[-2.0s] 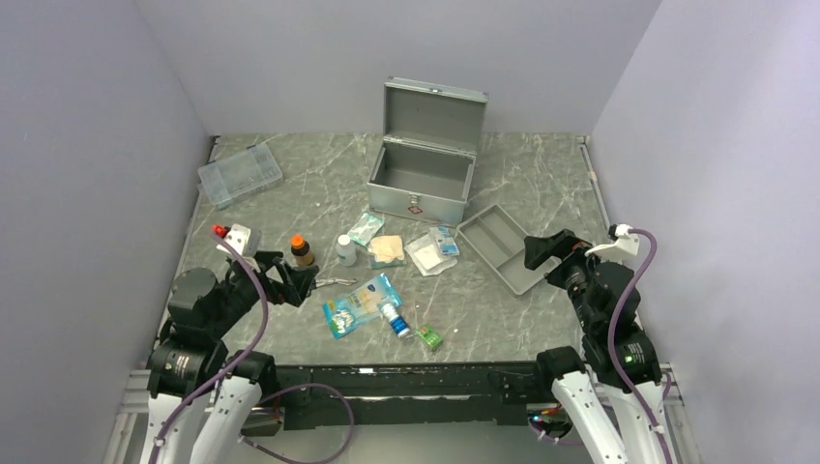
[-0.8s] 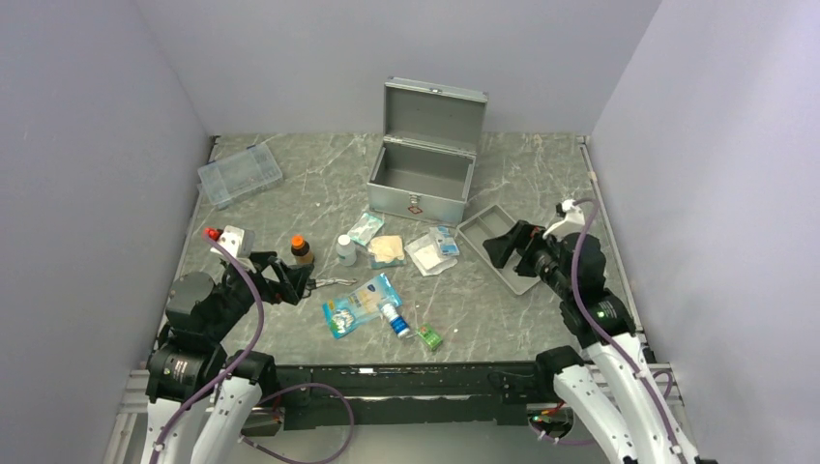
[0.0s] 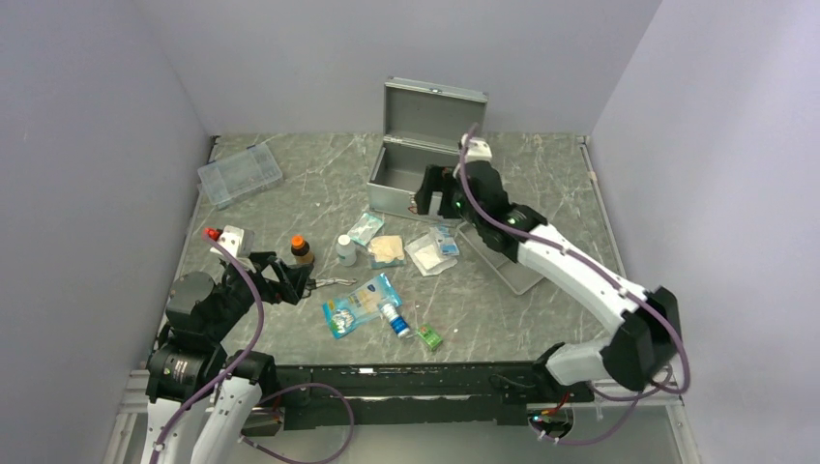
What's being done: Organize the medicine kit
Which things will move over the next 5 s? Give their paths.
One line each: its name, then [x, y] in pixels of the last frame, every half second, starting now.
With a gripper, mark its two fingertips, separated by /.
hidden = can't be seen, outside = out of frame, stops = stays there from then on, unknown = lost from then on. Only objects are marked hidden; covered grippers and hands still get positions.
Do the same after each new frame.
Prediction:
grey metal first-aid case: [427, 154] [427, 154] [427, 154] [427, 154] [427, 154] [427, 154] [424, 159] [418, 171] [414, 178] stops
white bottle with green label: [346, 250] [346, 250] [346, 250] [346, 250] [346, 250] [346, 250] [346, 250] [333, 259] stops
small teal and white packet: [366, 227] [366, 227] [366, 227] [366, 227] [366, 227] [366, 227] [365, 232] [359, 251] [357, 260] stops
beige bandage packet: [386, 251] [386, 251] [386, 251] [386, 251] [386, 251] [386, 251] [386, 251] [388, 258] [392, 268] stops
small blue wipe sachets: [445, 241] [445, 241] [445, 241] [445, 241] [445, 241] [445, 241] [446, 244] [451, 254] stops
robot's left gripper: [274, 253]/[310, 263] [273, 253]/[309, 263] [272, 253]/[309, 262] [272, 253]/[309, 262] [272, 253]/[308, 262] [272, 253]/[308, 262] [272, 253]/[308, 262] [272, 253]/[308, 262] [272, 253]/[308, 262] [272, 253]/[309, 262] [249, 257]/[290, 260]
robot's right gripper: [417, 196]/[453, 197] [383, 165]/[418, 166] [369, 179]/[401, 179] [356, 176]/[388, 176] [354, 178]/[381, 178] [361, 183]/[374, 182] [365, 194]/[374, 192] [364, 216]/[372, 214] [365, 226]/[385, 219] [361, 213]/[390, 201] [331, 248]/[359, 229]

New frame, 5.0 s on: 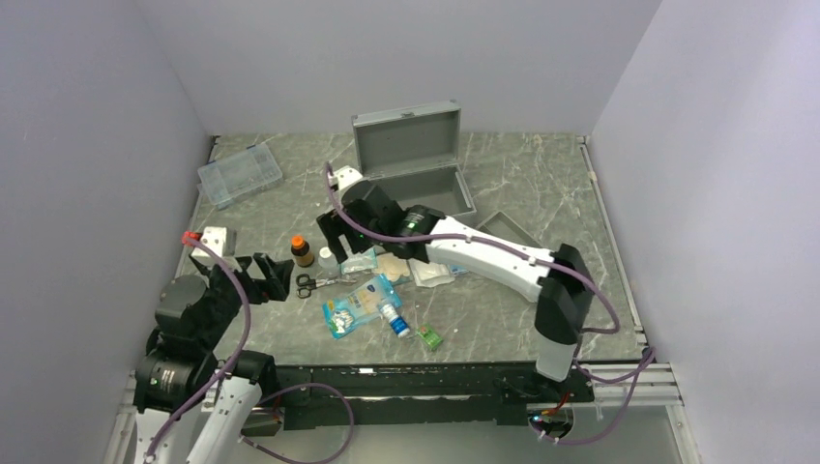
white bottle with green label: [328, 261] [328, 261] [328, 261] hidden hidden [348, 205] [403, 181] [399, 198] [394, 211] stops
robot's left gripper: [250, 258]/[291, 260] [233, 267]/[275, 266] [230, 267]/[273, 265] [230, 267]/[273, 265] [233, 266]/[276, 263] [241, 260]/[283, 257] [255, 253]/[295, 250] [264, 257]/[302, 256] stops
robot's right gripper: [331, 248]/[360, 229] [317, 263]/[344, 244] [320, 263]/[336, 253] [324, 261]/[333, 255] [328, 257]/[337, 251] [347, 205]/[358, 200] [413, 173]/[424, 172] [405, 189]/[414, 190] [397, 207]/[404, 209] [394, 211]/[401, 215] [393, 210]/[405, 216]

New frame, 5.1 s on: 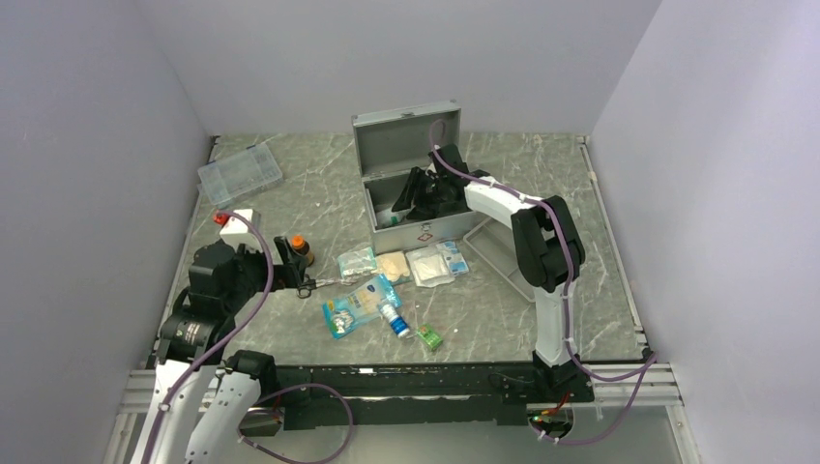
brown bottle with orange cap: [301, 250] [301, 250] [301, 250] [301, 250] [301, 250] [301, 250] [299, 251] [309, 240] [339, 212] [392, 186] [423, 188]
robot's left gripper: [269, 259]/[306, 258] [272, 260]/[309, 256] [272, 258]/[309, 248] [277, 247]/[311, 237] [284, 248]/[311, 241] [287, 246]/[307, 242] [291, 246]/[302, 244] [293, 231]/[304, 229] [320, 209]/[330, 207] [369, 184]/[377, 182] [403, 187]/[410, 184]
robot's right gripper: [394, 210]/[407, 217] [404, 208]/[423, 215] [419, 175]/[446, 177] [428, 205]/[459, 201] [450, 227]/[480, 222] [453, 234]/[484, 229] [455, 237]/[486, 232] [459, 239]/[488, 235] [462, 241]/[492, 237] [472, 242]/[503, 238] [483, 244]/[514, 240]

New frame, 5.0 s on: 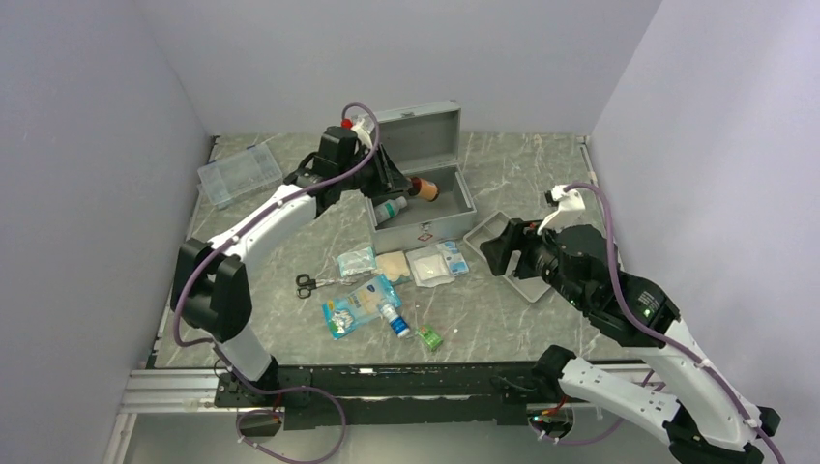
brown bottle with orange cap: [423, 188] [430, 191] [436, 199] [437, 208] hidden hidden hidden hidden hidden hidden hidden
robot's left gripper: [403, 187]/[411, 184] [413, 191]/[421, 188] [423, 201]/[431, 197] [422, 209]/[430, 205] [414, 215]/[433, 206] [407, 209]/[437, 197] [394, 196]/[428, 188] [365, 192]/[403, 191] [324, 243]/[362, 249] [299, 273]/[334, 283] [301, 281]/[334, 293]
robot's right gripper: [483, 244]/[514, 240] [490, 247]/[521, 243] [497, 249]/[529, 246] [499, 252]/[532, 249] [499, 253]/[532, 249] [497, 253]/[529, 249] [482, 259]/[515, 255] [458, 277]/[489, 272] [433, 303]/[461, 293] [391, 300]/[419, 285] [351, 270]/[379, 258]

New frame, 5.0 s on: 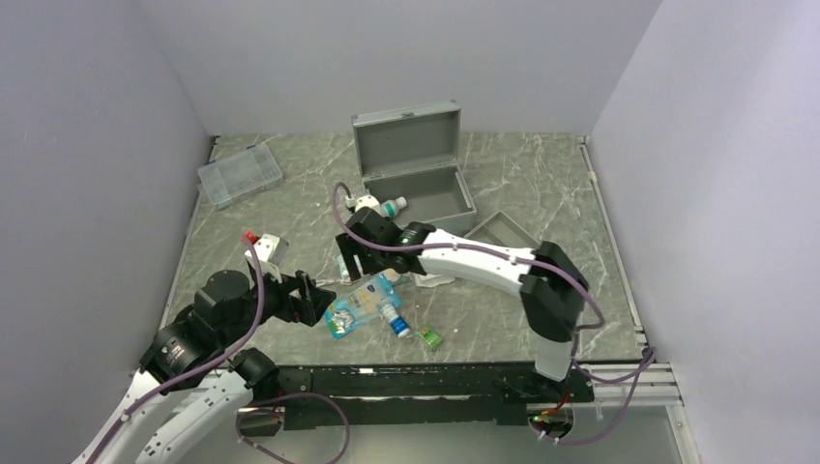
small teal and white packet: [357, 260] [357, 261] [356, 263] [355, 260] [345, 243] [355, 218] [396, 195] [412, 200] [427, 206] [433, 209] [433, 209]
robot's right gripper: [351, 270]/[379, 258] [345, 268]/[367, 259] [354, 265]/[361, 262] [356, 264]/[356, 264] [339, 243]/[339, 243] [351, 217]/[351, 217] [401, 196]/[401, 196] [417, 197]/[417, 197] [431, 202]/[431, 202] [428, 208]/[441, 205] [431, 179]/[450, 175]

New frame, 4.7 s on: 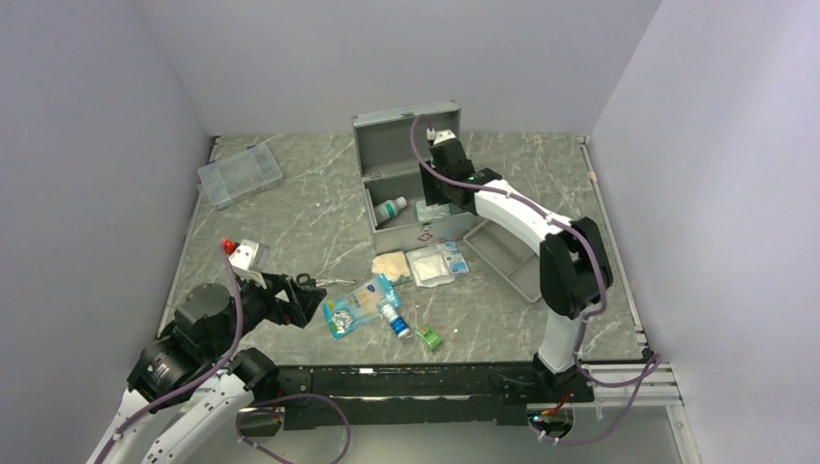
robot's left gripper: [291, 278]/[324, 289] [295, 280]/[331, 284] [293, 279]/[331, 277] [293, 279]/[324, 269] [286, 276]/[309, 264] [297, 267]/[308, 259] [301, 266]/[309, 260] [303, 267]/[310, 263] [306, 277]/[311, 273] [313, 286]/[318, 283] [304, 282]/[315, 274]
robot's right gripper: [429, 196]/[445, 192] [420, 189]/[441, 183] [411, 239]/[433, 228] [375, 282]/[385, 274] [348, 287]/[358, 280] [346, 292]/[346, 292] [343, 293]/[343, 293] [342, 291]/[342, 291] [345, 279]/[345, 279] [339, 266]/[339, 266] [338, 255]/[338, 255]

